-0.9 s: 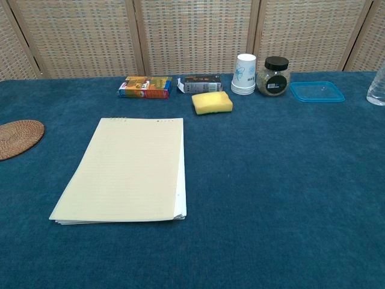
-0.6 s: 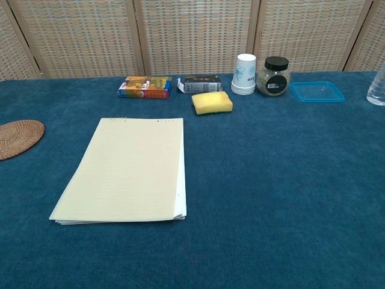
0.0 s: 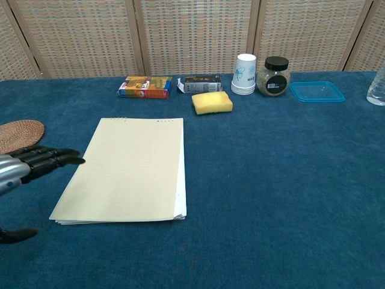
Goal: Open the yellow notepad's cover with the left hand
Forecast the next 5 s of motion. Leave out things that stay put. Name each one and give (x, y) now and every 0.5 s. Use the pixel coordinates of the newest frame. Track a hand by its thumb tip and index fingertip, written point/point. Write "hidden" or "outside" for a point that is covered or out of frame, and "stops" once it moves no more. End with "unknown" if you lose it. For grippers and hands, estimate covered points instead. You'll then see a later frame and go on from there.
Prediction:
yellow notepad: (129, 169) (129, 169) (130, 169) (130, 168) (131, 168) (132, 166) (134, 164) (137, 163) (140, 161) (139, 162) (138, 166)
left robot hand: (37, 232)/(85, 161) (66, 227)/(109, 170) (67, 222)/(107, 168) (66, 222)/(106, 168) (69, 218)/(108, 166) (76, 204)/(111, 160) (90, 180)/(122, 137) (91, 180)/(125, 138) (102, 175)/(134, 135) (106, 174)/(121, 161) (109, 170)/(117, 167)

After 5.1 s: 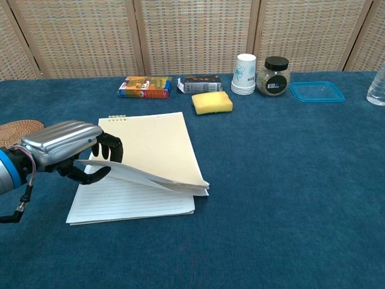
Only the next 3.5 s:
yellow notepad: (138, 167) (120, 203) (106, 219) (102, 174) (84, 156) (72, 148) (78, 173) (78, 173)
left robot hand: (110, 169)/(117, 167) (72, 187)/(84, 183) (52, 196)/(68, 187) (58, 102)/(56, 102) (35, 52)/(35, 62) (19, 47)/(20, 58) (16, 40)/(0, 36) (1, 49)/(0, 45)

